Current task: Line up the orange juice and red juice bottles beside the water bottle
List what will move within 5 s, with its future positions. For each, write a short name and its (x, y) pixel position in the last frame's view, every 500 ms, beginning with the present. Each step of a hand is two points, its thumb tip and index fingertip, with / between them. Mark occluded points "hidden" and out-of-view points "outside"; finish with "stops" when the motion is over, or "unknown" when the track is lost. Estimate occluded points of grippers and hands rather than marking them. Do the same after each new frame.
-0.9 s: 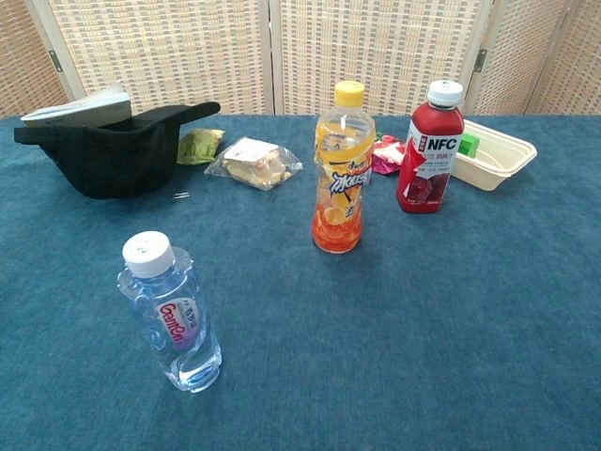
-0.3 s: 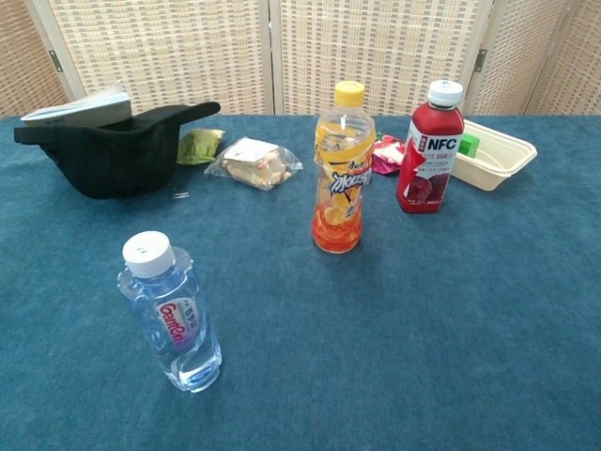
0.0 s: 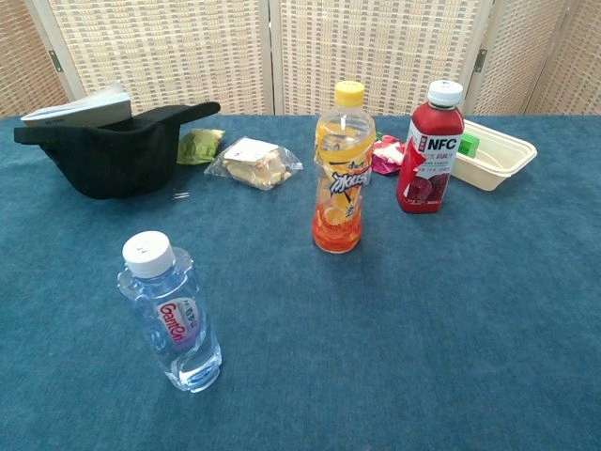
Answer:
orange juice bottle with yellow cap: (342, 174) (342, 174) (342, 174) (342, 174) (342, 174) (340, 175) (347, 222) (346, 270) (335, 292) (326, 289) (325, 295)
right robot hand: outside (599, 207)/(558, 113) (482, 199)/(460, 110) (391, 184)/(384, 111) (336, 187)/(342, 123) (326, 177)/(324, 139) (340, 231)/(311, 191) (344, 291)/(296, 241) (334, 317)/(283, 264) (328, 317)/(276, 253) (351, 315)/(286, 192)

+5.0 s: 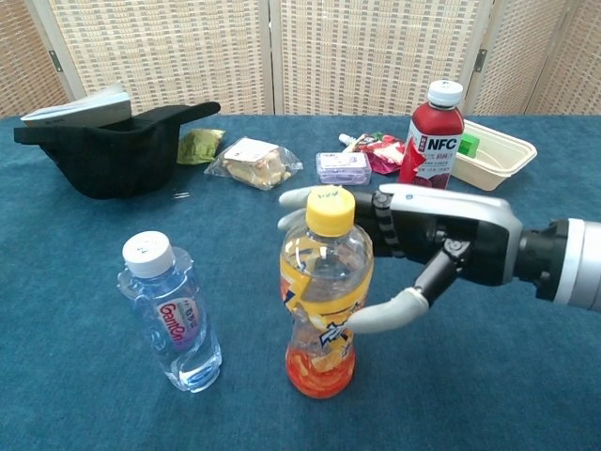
red juice bottle with white cap: (430, 151) (430, 151) (430, 151) (430, 151) (430, 151) (430, 153) (435, 155) (465, 173) (469, 241) (475, 293) (477, 300)
right robot hand: (347, 323)/(280, 199) (418, 203)/(372, 92) (486, 115)/(474, 16) (476, 115)/(483, 29) (444, 135)/(456, 66) (428, 145)/(439, 94) (427, 152)/(431, 114) (467, 176)/(451, 124) (479, 254)/(438, 195) (490, 314)/(430, 246) (502, 316)/(428, 214)

